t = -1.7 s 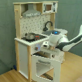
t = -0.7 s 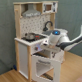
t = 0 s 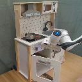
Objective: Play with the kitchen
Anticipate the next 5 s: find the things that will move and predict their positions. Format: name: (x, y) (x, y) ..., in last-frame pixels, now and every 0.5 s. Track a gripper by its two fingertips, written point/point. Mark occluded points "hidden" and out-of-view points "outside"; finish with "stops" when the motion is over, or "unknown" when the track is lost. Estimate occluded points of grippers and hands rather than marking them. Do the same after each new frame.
gripper: (45, 49)/(52, 51) (46, 48)/(54, 50) (48, 46)/(55, 48) (49, 44)/(56, 46) (51, 42)/(58, 44) (53, 40)/(60, 42) (54, 39)/(61, 41) (55, 39)/(61, 41) (55, 41)/(60, 43) (54, 43)/(59, 45) (54, 46)/(57, 48)

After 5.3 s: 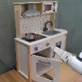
white oven door with window: (45, 71) (45, 71) (45, 71) (45, 71) (45, 71) (45, 71) (45, 71) (46, 70) (46, 70) (46, 67) (44, 65)
gripper: (53, 47)/(56, 51) (52, 50)/(54, 54) (51, 53)/(53, 57) (50, 56)/(51, 60) (49, 58)/(50, 63) (49, 61)/(50, 66) (49, 63)/(50, 69) (51, 64)/(52, 71) (51, 62)/(52, 69) (52, 58)/(53, 65) (52, 55)/(53, 61)

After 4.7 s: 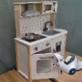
white oven door with window: (45, 66) (44, 64) (42, 63) (41, 62) stops
gripper: (53, 57)/(53, 63) (51, 54)/(52, 60) (48, 51)/(49, 58) (48, 50)/(48, 56) (49, 48)/(50, 55) (51, 44)/(50, 51) (50, 38)/(50, 46) (49, 32)/(48, 39) (47, 27)/(47, 35) (46, 23)/(46, 31) (45, 21)/(45, 29)

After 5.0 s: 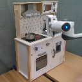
gripper: (45, 21)/(45, 29) (43, 20)/(45, 28) (41, 19)/(44, 27) (40, 19)/(43, 27) (40, 20)/(44, 27) (40, 21)/(45, 28) (41, 24)/(47, 29) (42, 26)/(48, 31) (42, 27)/(48, 31) (42, 28)/(48, 32) (42, 30)/(48, 33)

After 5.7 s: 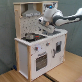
gripper: (40, 31)/(46, 34) (39, 31)/(45, 34) (37, 31)/(43, 35) (36, 32)/(42, 35) (35, 32)/(41, 35) (34, 32)/(40, 35) (33, 32)/(39, 35) (32, 32)/(39, 34) (32, 33)/(39, 35) (32, 37)/(39, 38) (35, 38)/(35, 38)

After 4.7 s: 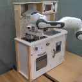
small steel pot: (30, 36) (31, 34) (31, 33) (34, 31) (37, 30) (41, 29) (44, 28) (46, 28) (47, 29) (48, 30) (50, 31)
gripper: (32, 38)/(38, 39) (35, 39)/(35, 39) (36, 34)/(36, 34) (39, 33)/(39, 33) (43, 31)/(43, 31) (46, 29)/(46, 29) (49, 28)/(49, 28) (51, 28)/(51, 28) (52, 29)/(52, 29) (53, 30)/(53, 30) (55, 31)/(55, 31)

